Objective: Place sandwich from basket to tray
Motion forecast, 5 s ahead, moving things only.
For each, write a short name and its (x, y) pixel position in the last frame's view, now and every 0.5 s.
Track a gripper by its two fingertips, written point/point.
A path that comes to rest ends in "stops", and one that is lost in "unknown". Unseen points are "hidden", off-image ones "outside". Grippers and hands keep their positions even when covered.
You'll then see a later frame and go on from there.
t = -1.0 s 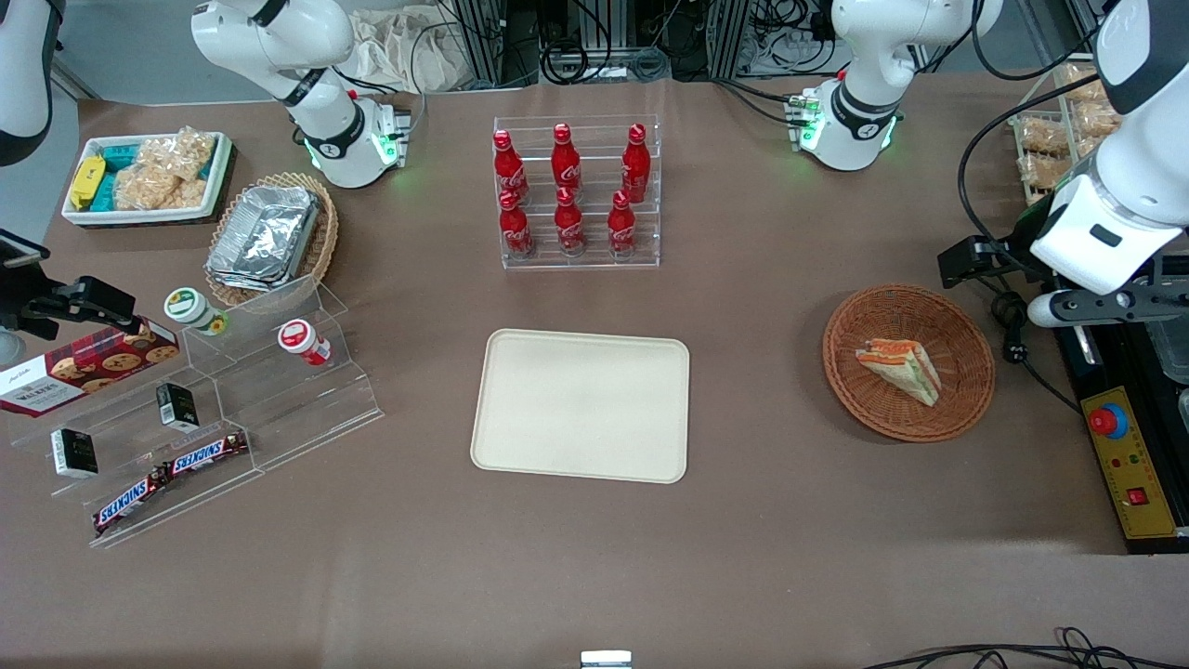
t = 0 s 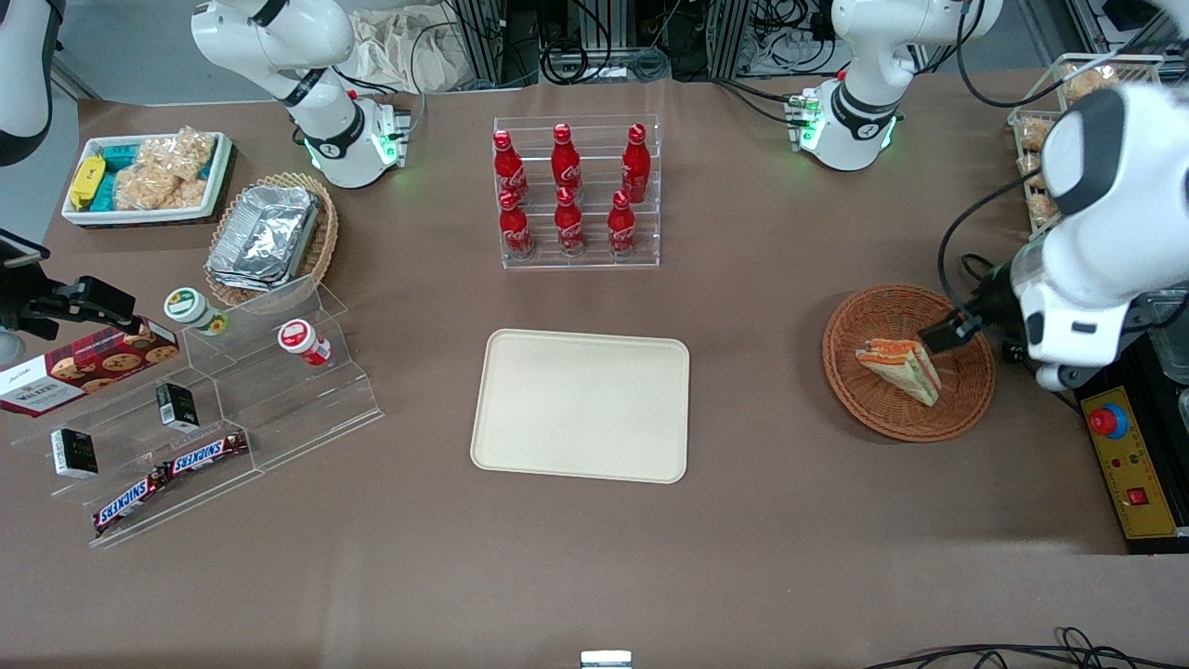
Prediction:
wrapped triangular sandwich: (903, 368) (903, 368) (903, 368) (903, 368) (886, 358) (796, 343) (703, 369) (673, 399) (662, 407) stops
gripper: (933, 347)/(982, 308) (927, 383)/(955, 340) (908, 396)/(928, 353) (901, 387)/(915, 356) (910, 366)/(919, 351) (781, 329)/(791, 324) (684, 348)/(695, 348) (666, 380)/(677, 382) (648, 397)/(684, 401) (703, 394)/(760, 390) (834, 313)/(903, 308)

